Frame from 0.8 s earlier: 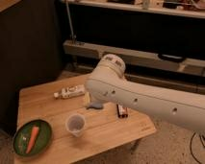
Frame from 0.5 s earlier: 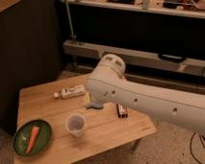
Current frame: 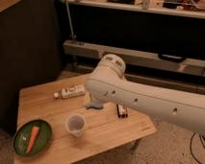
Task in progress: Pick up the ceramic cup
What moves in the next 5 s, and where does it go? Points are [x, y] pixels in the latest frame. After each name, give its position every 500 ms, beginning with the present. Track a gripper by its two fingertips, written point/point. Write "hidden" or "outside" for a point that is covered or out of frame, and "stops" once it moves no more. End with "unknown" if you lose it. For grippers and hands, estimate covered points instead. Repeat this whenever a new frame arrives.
translucent white cup: [76, 125] [76, 125] [76, 125] [76, 125] [76, 125] [76, 125] [76, 126] [79, 126] [81, 126] [81, 126] [81, 122]
robot's right gripper: [112, 99]/[85, 103] [112, 99]/[85, 103] [112, 99]/[85, 103] [112, 99]/[85, 103] [106, 97]/[82, 101] [97, 110]/[73, 120] [97, 114]/[74, 124] [93, 122]/[83, 127] [90, 124]/[88, 125] [90, 124]/[88, 125] [90, 121]/[88, 121]

